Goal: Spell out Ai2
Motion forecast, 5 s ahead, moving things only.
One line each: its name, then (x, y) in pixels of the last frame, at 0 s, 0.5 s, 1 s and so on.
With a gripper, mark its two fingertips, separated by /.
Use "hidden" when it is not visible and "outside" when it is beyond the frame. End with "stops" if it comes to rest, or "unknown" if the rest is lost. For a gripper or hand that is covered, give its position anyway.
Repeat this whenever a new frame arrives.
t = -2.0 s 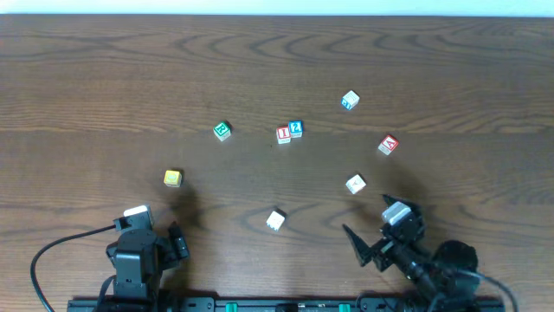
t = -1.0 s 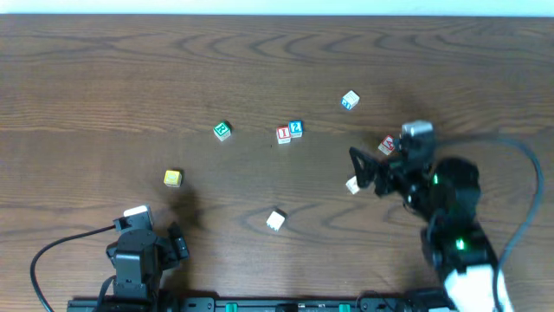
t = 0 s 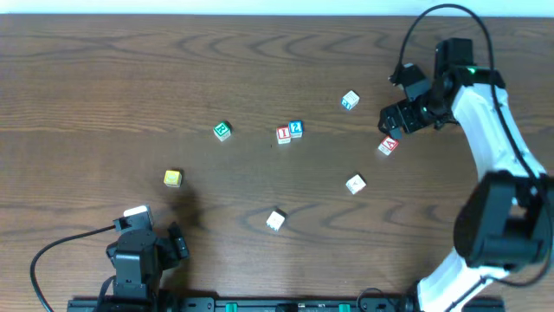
robot's right gripper: (380, 127)/(415, 113) (381, 137)/(413, 121) (380, 144)/(408, 126) (379, 151)/(400, 136) (377, 148)/(389, 138) (382, 147)/(391, 140) (383, 145)/(390, 140) (340, 95)/(349, 90) (251, 96)/(260, 92) (256, 115)/(265, 113) (259, 133)/(268, 130)

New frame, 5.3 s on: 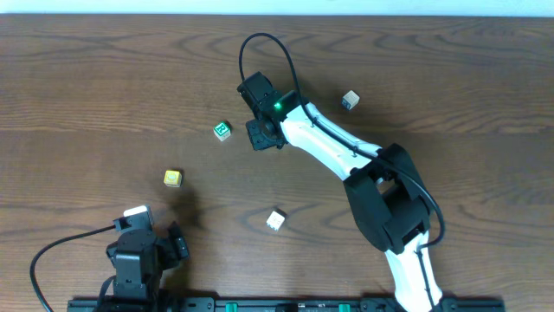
robot's right gripper: (261, 138)/(271, 135) (262, 135)/(272, 132) (261, 135)/(272, 131) (258, 133)/(272, 129) (262, 113)/(268, 111) (254, 124)/(254, 124) (255, 139)/(255, 139) (255, 139)/(255, 139) (258, 137)/(258, 137) (257, 134)/(257, 134) (261, 132)/(261, 132)

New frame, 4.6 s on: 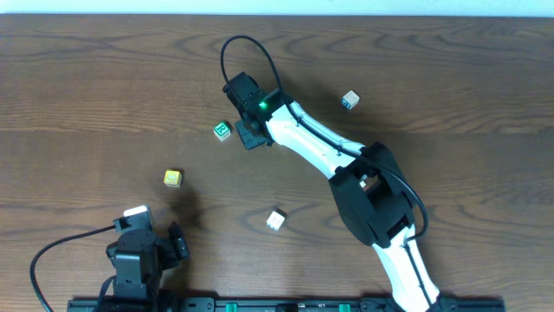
robot's right gripper: (258, 133)/(258, 133) (261, 131)/(261, 131) (255, 116)/(255, 116) (282, 100)/(282, 100) (294, 154)/(294, 154) (288, 151)/(288, 151) (287, 145)/(287, 145) (286, 143)/(286, 143) (285, 142)/(285, 142) (285, 142)/(285, 142) (287, 137)/(287, 137)

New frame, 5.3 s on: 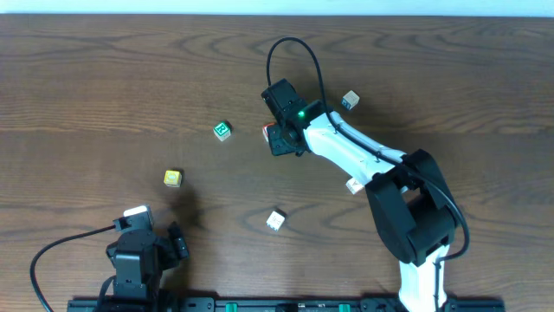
robot's right gripper: (285, 142)/(285, 142) (260, 124)/(260, 124) (250, 134)/(250, 134) (253, 133)/(253, 133) (258, 131)/(258, 131) (261, 129)/(261, 129) (248, 103)/(253, 101) (318, 87)/(374, 71) (381, 107)/(452, 94) (417, 110)/(484, 110) (401, 173)/(452, 177)

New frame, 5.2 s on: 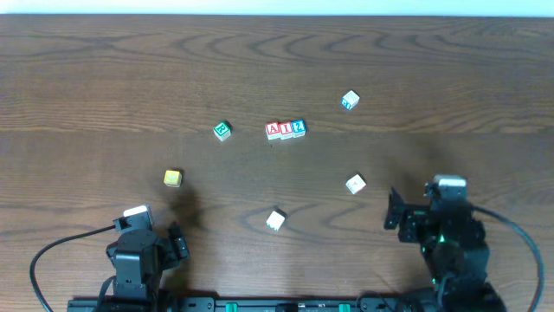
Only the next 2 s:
robot's right gripper: (393, 187)/(441, 189) (378, 204)/(421, 204) stops

